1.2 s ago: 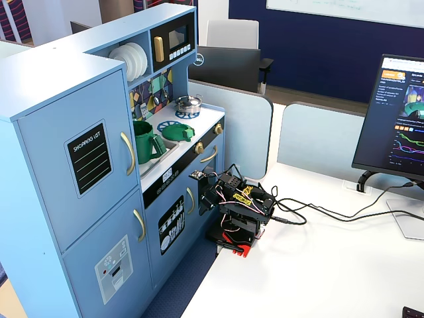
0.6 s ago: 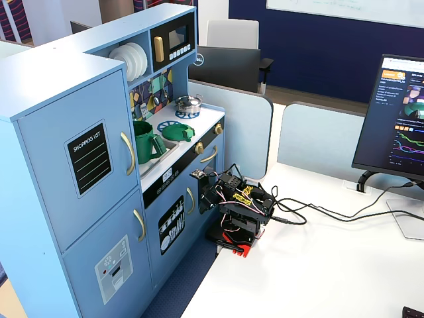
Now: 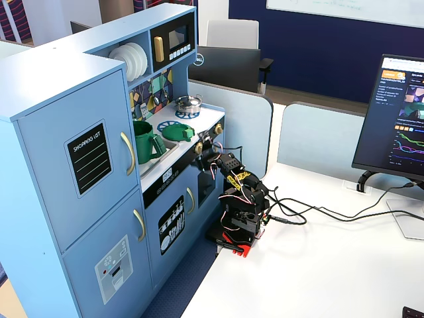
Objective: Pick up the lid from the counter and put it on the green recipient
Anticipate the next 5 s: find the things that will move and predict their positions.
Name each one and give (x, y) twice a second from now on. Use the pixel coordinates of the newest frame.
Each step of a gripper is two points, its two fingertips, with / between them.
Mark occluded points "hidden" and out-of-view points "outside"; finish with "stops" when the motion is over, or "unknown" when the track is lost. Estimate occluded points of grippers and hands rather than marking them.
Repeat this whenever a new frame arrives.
green lid: (178, 133) (178, 133) (178, 133) (178, 133) (176, 131) (168, 119) (153, 110) (147, 114) (142, 121) (140, 124) (141, 126)
black robot gripper: (190, 164)/(193, 162) (184, 140)/(187, 138) (179, 136)/(187, 132) (175, 135)/(187, 129) (180, 132)/(185, 128) (173, 120)/(179, 117) (161, 111)/(167, 107) (154, 114)/(159, 110) (147, 120)/(153, 115) (143, 124)/(151, 117) (140, 127)/(152, 117)

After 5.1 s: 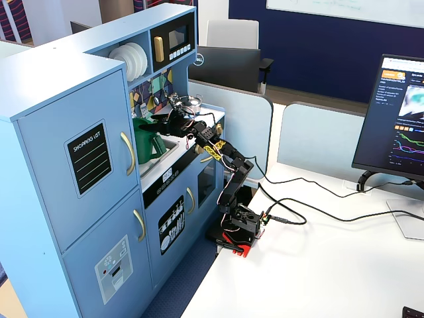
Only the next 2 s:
black robot gripper: (139, 127)/(152, 117) (162, 144)/(173, 133) (197, 203)/(200, 201) (199, 211)/(201, 209) (200, 215)/(202, 213)

